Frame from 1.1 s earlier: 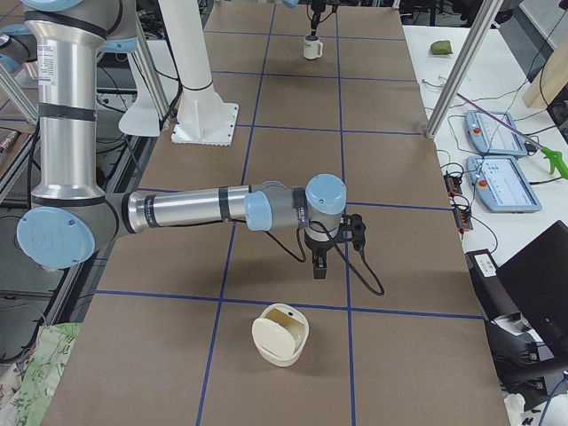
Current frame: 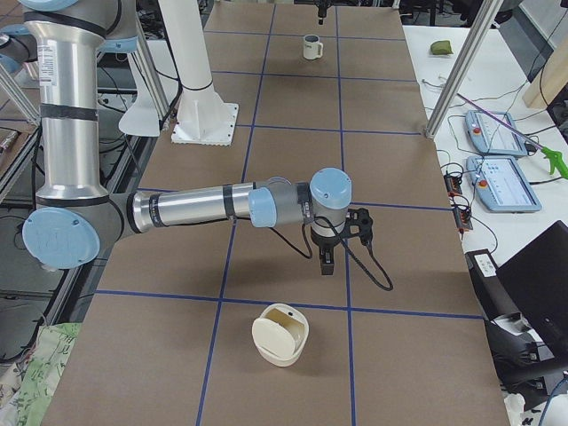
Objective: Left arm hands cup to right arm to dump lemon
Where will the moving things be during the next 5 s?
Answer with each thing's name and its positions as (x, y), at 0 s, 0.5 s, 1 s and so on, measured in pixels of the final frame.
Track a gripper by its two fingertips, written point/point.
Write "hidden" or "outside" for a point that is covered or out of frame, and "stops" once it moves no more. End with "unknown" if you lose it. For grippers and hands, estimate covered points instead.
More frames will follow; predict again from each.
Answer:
robot's left gripper: (323, 22)/(320, 29) (327, 10)/(324, 17) (327, 7)/(325, 14) (327, 6)/(325, 13) (324, 5)/(322, 12) stops
robot's right gripper: (323, 240)/(326, 270) (327, 241)/(330, 271) (326, 244)/(328, 274) (323, 242)/(326, 272) (320, 241)/(323, 271) (317, 237)/(321, 266) (318, 242)/(322, 270) (317, 241)/(322, 269) (318, 234)/(322, 262) (314, 231)/(318, 259) (315, 229)/(319, 257)

